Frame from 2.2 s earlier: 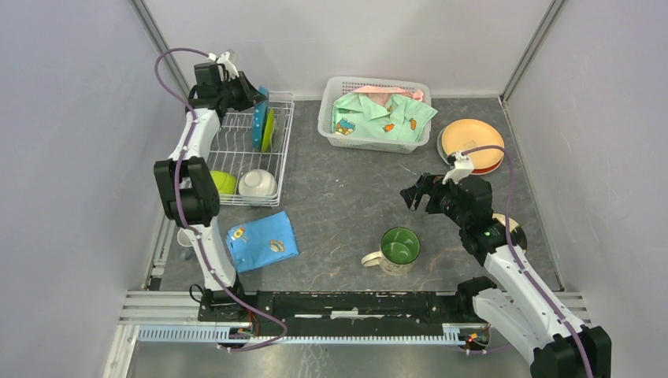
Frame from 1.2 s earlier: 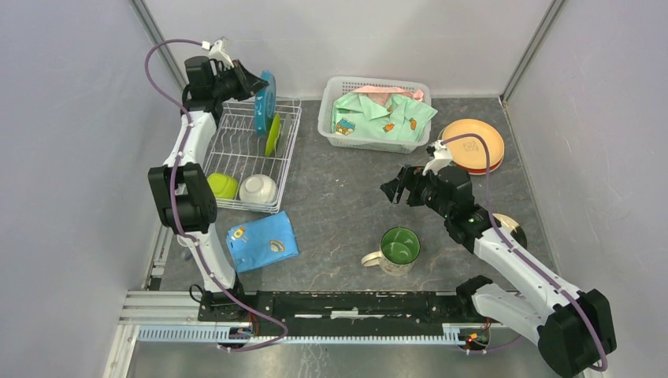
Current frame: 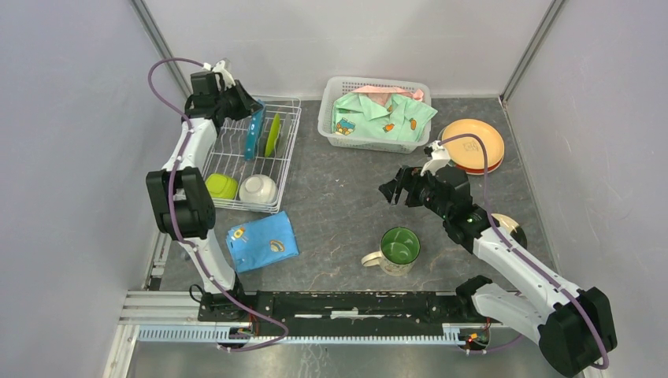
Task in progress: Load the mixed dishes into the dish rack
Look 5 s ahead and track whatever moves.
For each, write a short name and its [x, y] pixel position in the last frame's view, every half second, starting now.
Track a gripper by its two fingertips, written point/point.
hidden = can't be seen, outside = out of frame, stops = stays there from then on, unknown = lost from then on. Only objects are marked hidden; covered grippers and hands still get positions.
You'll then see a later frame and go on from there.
blue plate: [254, 133] [254, 130] [255, 128] [255, 128] [255, 128] [254, 123] [253, 118] stops
white wire dish rack: [240, 152] [240, 152] [240, 152] [240, 152] [240, 152] [239, 147] [238, 142] stops
lime green bowl: [220, 187] [220, 187] [220, 187] hidden [220, 186] [219, 182] [218, 177] stops
white bowl: [258, 189] [258, 189] [258, 189] [258, 189] [258, 189] [257, 184] [256, 178] [255, 173] [255, 173] [255, 173] hidden
left gripper: [262, 104]/[259, 110] [260, 96]/[251, 105] [264, 96]/[272, 114] [280, 121]/[291, 146] [290, 149]/[290, 173] [286, 149]/[286, 171] [283, 145]/[283, 165] [281, 141]/[282, 160] [288, 139]/[298, 163] [291, 160]/[307, 181] [289, 160]/[306, 180]
right gripper: [379, 188]/[392, 204] [381, 188]/[393, 204] [390, 189]/[400, 205] [396, 192]/[404, 209] [396, 194]/[405, 213] [396, 193]/[405, 212] [396, 192]/[405, 212] [399, 189]/[408, 210] [421, 175]/[433, 202] [435, 173]/[444, 202] [454, 187]/[452, 212]

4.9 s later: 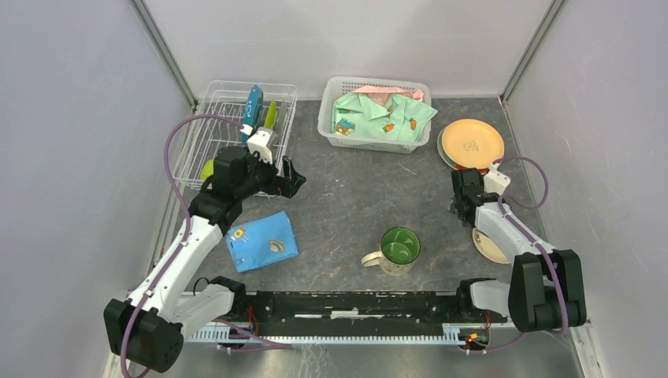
cream plate with dark patch: [496, 240] [492, 238] [473, 226] [460, 221] [460, 221] [460, 220] [450, 216] [436, 211] [423, 205] [416, 173] [376, 177]
left gripper: [289, 160]/[306, 180] [289, 160]/[305, 180] [288, 160]/[305, 180] [287, 158]/[304, 179] [287, 158]/[304, 179] [286, 157]/[303, 178] [285, 156]/[302, 177] [284, 156]/[301, 176] [283, 156]/[300, 175] [283, 146]/[301, 165] [319, 170]/[335, 193]
right gripper: [453, 186]/[453, 212] [455, 192]/[447, 214] [444, 189]/[435, 213] [423, 192]/[413, 212] [458, 198]/[454, 210] [463, 214]/[459, 222] [457, 217]/[454, 223] [449, 214]/[449, 220] [442, 212]/[444, 216] [438, 181]/[441, 185] [399, 179]/[402, 184]

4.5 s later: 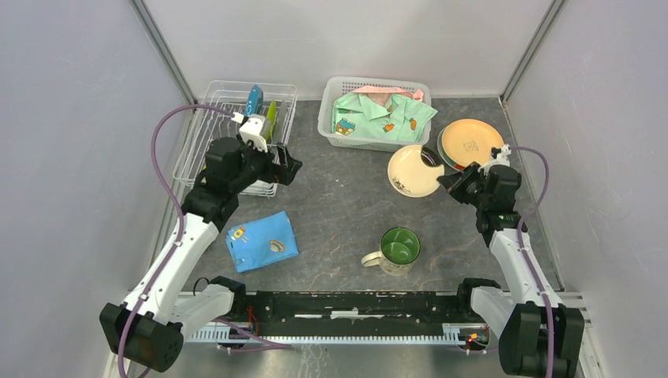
cream plate with dark patch: [415, 170] [372, 177] [364, 179] [356, 181] hidden hidden hidden [269, 108] [265, 105] stops
left gripper: [283, 145]/[302, 164] [322, 172]/[338, 196] [331, 184]/[341, 199] [340, 195]/[343, 202] [333, 183]/[336, 190] [325, 170]/[329, 177] [318, 157]/[322, 164] [287, 116]/[290, 122] [269, 96]/[269, 101] stops
right gripper: [437, 179]/[440, 183] [396, 180]/[399, 184] [388, 181]/[391, 185] [380, 182]/[383, 186] [379, 183]/[386, 190] [378, 185]/[390, 193] [377, 187]/[393, 197] [380, 191]/[397, 202] stops

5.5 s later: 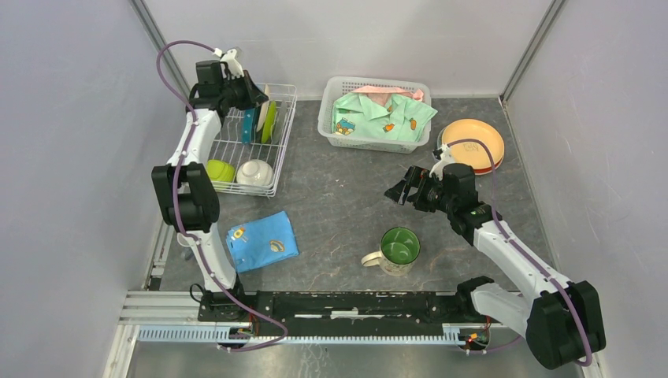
cream plate with dark patch: [263, 109] [262, 109] [262, 109] [261, 112] [256, 128] [257, 131] [260, 127] [261, 123] stops
left gripper: [266, 96]/[265, 101] [266, 96]/[265, 101] [266, 95]/[265, 100] [265, 94]/[264, 100] [259, 90]/[262, 101] [255, 95]/[260, 116] [252, 118]/[256, 139] [252, 124]/[255, 142] [252, 117]/[255, 135] [256, 105]/[261, 125] [263, 103]/[276, 127]

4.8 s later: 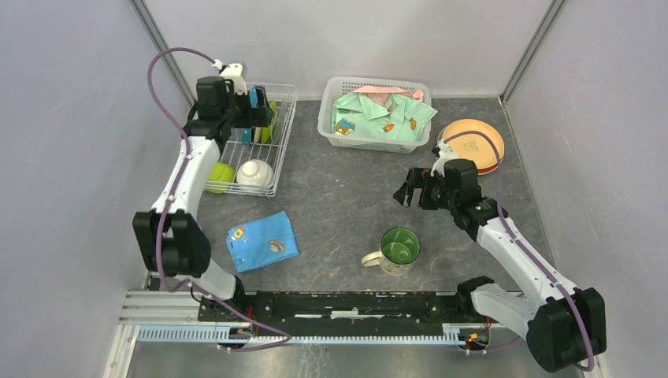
floral mug with green interior: [397, 252] [397, 252] [397, 252] [397, 252] [395, 248] [384, 215] [371, 195] [363, 188] stops
left gripper: [262, 92]/[273, 117] [265, 126]/[281, 149] [256, 136]/[280, 155] [261, 142]/[287, 161] [266, 146]/[293, 166] [270, 145]/[300, 167] [281, 148]/[312, 169] [304, 157]/[329, 177] [323, 169]/[344, 190] [330, 179]/[349, 199] [337, 190]/[353, 210]
right gripper: [394, 195]/[408, 208] [398, 200]/[412, 210] [401, 219]/[415, 227] [400, 228]/[411, 235] [398, 233]/[407, 240] [396, 205]/[402, 212] [390, 187]/[392, 195] [385, 178]/[383, 188] [384, 170]/[380, 183] stops

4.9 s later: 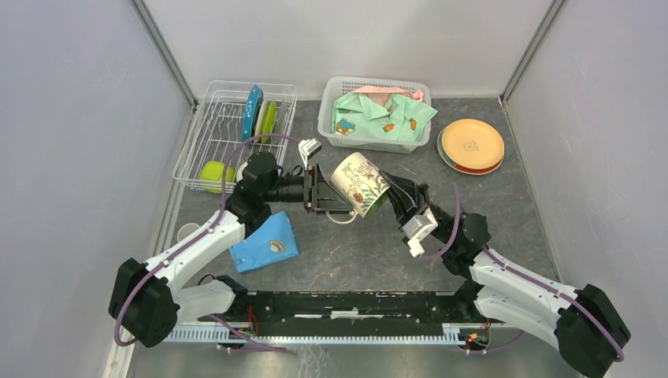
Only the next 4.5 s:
floral mug with green interior: [359, 186] [361, 184] [354, 177] [316, 156] [246, 123] [219, 120] [213, 121] [212, 124] stops
left gripper: [335, 188]/[353, 209] [342, 199]/[354, 213] [341, 198]/[351, 205] [314, 174]/[320, 181] [259, 136]/[263, 143] [236, 126]/[239, 133] [229, 124]/[232, 131] [229, 125]/[232, 133] stops
right gripper: [380, 171]/[377, 183] [386, 167]/[382, 186] [407, 163]/[388, 187] [414, 167]/[385, 193] [405, 177]/[378, 202] [414, 180]/[385, 199] [420, 182]/[390, 198] stops

